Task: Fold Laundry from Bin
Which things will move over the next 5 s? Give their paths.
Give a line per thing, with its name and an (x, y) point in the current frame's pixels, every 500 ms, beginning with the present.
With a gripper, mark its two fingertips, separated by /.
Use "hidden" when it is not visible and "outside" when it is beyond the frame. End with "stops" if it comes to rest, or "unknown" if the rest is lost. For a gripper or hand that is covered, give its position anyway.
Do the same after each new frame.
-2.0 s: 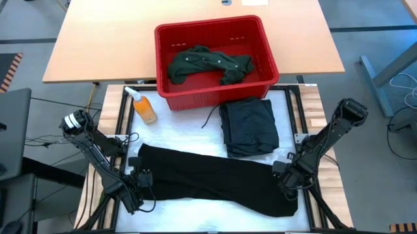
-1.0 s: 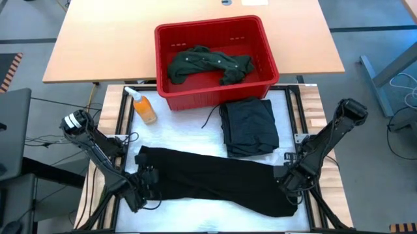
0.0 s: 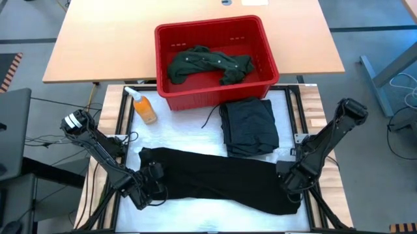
robot's left gripper: (167, 163)/(167, 163) (169, 166)/(169, 166) (170, 167)/(170, 167) (170, 167)/(170, 167) (170, 167)/(170, 167) (170, 170)/(170, 170) (162, 186)/(162, 186) (161, 183)/(162, 186) (143, 188)/(143, 192) (181, 181)/(181, 184) (197, 187)/(197, 188)
robot's right gripper: (292, 173)/(292, 173) (294, 168)/(295, 164) (284, 176)/(285, 170) (282, 174)/(282, 174) (289, 168)/(289, 167) (289, 167)/(289, 166) (295, 160)/(295, 159) (294, 161)/(296, 158) (288, 165)/(291, 159) (259, 184)/(261, 179) (258, 186)/(260, 182)

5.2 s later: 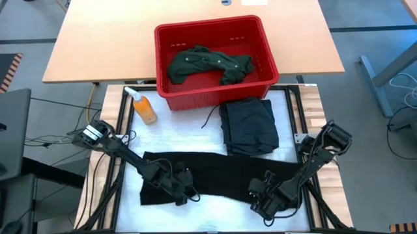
long black garment: (222, 177) (207, 177) (205, 175) stops
robot's left gripper: (191, 185)/(191, 185) (171, 173)/(171, 173) (178, 175)/(178, 175) (189, 178)/(189, 181) (214, 193)/(212, 199) (234, 205)/(232, 212) (244, 215)/(240, 220) (237, 206)/(234, 211) (238, 204)/(238, 204) (247, 187)/(247, 187) (242, 179)/(242, 179)
robot's right gripper: (253, 195)/(255, 191) (256, 190)/(257, 185) (268, 199)/(269, 194) (287, 219)/(285, 213) (279, 222)/(278, 217) (278, 220)/(277, 215) (274, 217)/(274, 212) stops

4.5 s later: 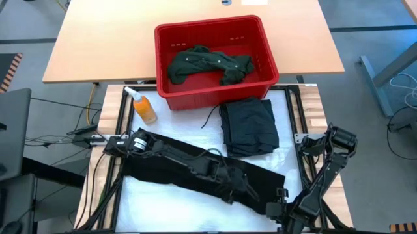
robot's left gripper: (247, 187)/(247, 187) (242, 179)/(242, 179) (239, 174)/(239, 174) (238, 173)/(238, 173) (238, 174)/(238, 174) (237, 175)/(237, 175) stops
robot's right gripper: (274, 217)/(273, 212) (274, 216)/(274, 211) (267, 222)/(267, 216) (268, 210)/(268, 205) (268, 210)/(268, 210) (273, 218)/(272, 215) (275, 224)/(277, 216) (272, 225)/(275, 218) (276, 223)/(276, 222) (280, 231)/(282, 224) (274, 228)/(277, 220)

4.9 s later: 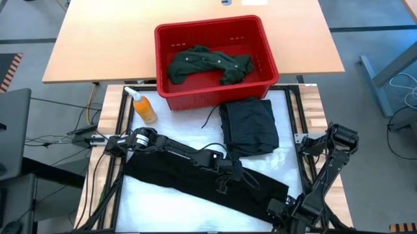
robot's left gripper: (236, 177)/(236, 177) (236, 177)/(236, 177) (236, 178)/(236, 178) (235, 180)/(235, 180) (235, 180)/(235, 180) (237, 185)/(235, 189) (211, 185)/(209, 190) (197, 186)/(196, 187) (184, 179)/(184, 179) stops
robot's right gripper: (275, 229)/(278, 220) (276, 220)/(279, 216) (282, 227)/(282, 226) (290, 227)/(291, 224) (268, 215)/(268, 207) (269, 211)/(266, 204) (268, 208)/(265, 202) (267, 203)/(264, 199) (268, 202)/(267, 201) (278, 217)/(278, 217) outside/(285, 233)

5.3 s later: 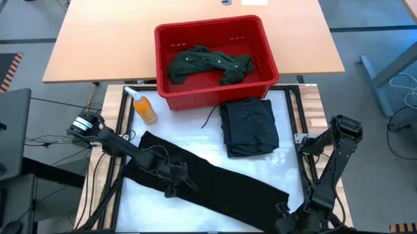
long black garment: (207, 182) (208, 185) (208, 185) (206, 185) (202, 176) (204, 168) (204, 171) (204, 171) (206, 172) (212, 175) (217, 178)
robot's left gripper: (184, 181)/(184, 181) (183, 185)/(183, 185) (182, 181)/(182, 181) (177, 180)/(177, 180) (177, 174)/(177, 174) (179, 169)/(179, 169) (181, 171)/(181, 174) (181, 167)/(181, 175) (181, 164)/(181, 172) (196, 170)/(196, 178) (211, 178)/(211, 185)
robot's right gripper: outside outside outside/(286, 232) (259, 215)/(258, 210) (250, 182)/(251, 178) (264, 171)/(265, 168) (278, 185)/(281, 183) (281, 188)/(290, 183) (280, 189)/(286, 186) (277, 183)/(277, 183) (275, 185)/(275, 185)

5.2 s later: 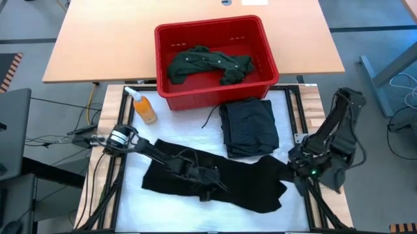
long black garment: (220, 179) (232, 184) (240, 184) (245, 183) (249, 182) (240, 183) (230, 184) stops
robot's left gripper: (218, 181)/(218, 189) (246, 194)/(245, 202) (253, 192)/(251, 201) (254, 192)/(253, 200) (260, 188)/(259, 196) (219, 161)/(217, 169) (179, 124)/(182, 134) (173, 121)/(177, 131) (173, 120)/(177, 130) (173, 135)/(175, 146) (199, 190)/(197, 200)
robot's right gripper: (273, 178)/(273, 178) (276, 176)/(276, 176) (283, 171)/(283, 170) (287, 165)/(287, 164) (284, 160)/(283, 160) (281, 163)/(281, 163) (237, 168)/(237, 168) (205, 184)/(205, 183) (197, 176)/(197, 171) (229, 181)/(230, 171) (246, 204)/(248, 193)

